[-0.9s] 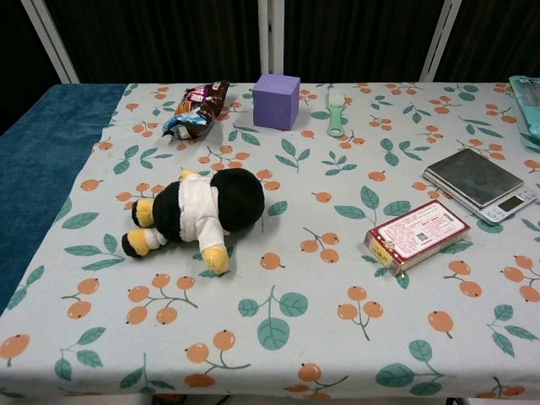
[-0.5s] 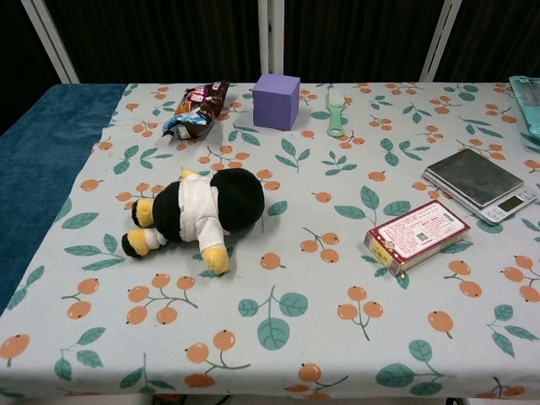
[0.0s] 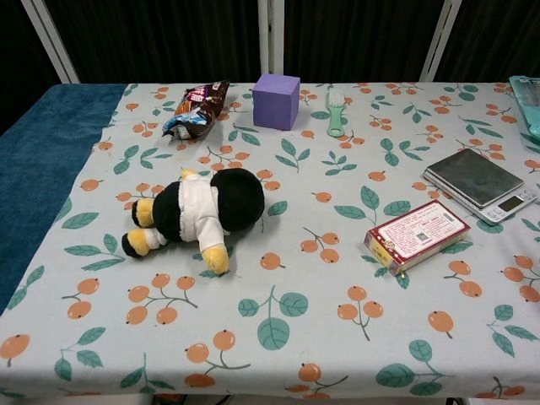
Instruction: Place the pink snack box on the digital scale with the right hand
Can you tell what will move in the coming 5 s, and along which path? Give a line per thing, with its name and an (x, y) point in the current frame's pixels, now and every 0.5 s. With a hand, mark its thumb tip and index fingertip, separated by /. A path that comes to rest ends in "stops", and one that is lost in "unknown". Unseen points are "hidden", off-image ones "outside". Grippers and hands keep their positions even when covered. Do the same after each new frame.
pink snack box: (417, 237) (417, 237) (417, 237) (417, 237) (417, 237) (417, 237) (409, 234) (405, 230) (463, 174) (497, 156) (475, 166)
right robot hand: outside (538, 263)/(515, 197) (533, 276)/(500, 208) (522, 251)/(491, 215) (519, 228)/(487, 200) (494, 232)/(449, 168) (435, 251)/(378, 182) (418, 249)/(379, 204) (470, 195)/(440, 156) (505, 175)/(478, 139) (504, 184)/(460, 102)

